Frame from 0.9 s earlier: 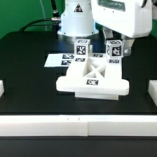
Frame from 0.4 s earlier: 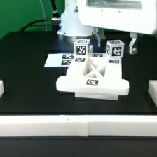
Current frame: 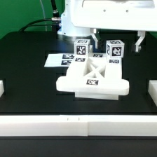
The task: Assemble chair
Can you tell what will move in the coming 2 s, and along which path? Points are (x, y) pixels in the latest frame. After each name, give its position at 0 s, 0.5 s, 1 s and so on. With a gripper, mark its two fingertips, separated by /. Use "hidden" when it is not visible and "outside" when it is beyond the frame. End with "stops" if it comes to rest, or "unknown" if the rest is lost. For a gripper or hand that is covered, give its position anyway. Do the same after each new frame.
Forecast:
white chair assembly: (94, 73) (94, 73) (94, 73) (94, 73) (90, 72)
gripper: (103, 48)/(132, 51) (102, 50)/(132, 50) (105, 50)/(124, 49) (108, 50)/(121, 50) (108, 50)/(121, 50)

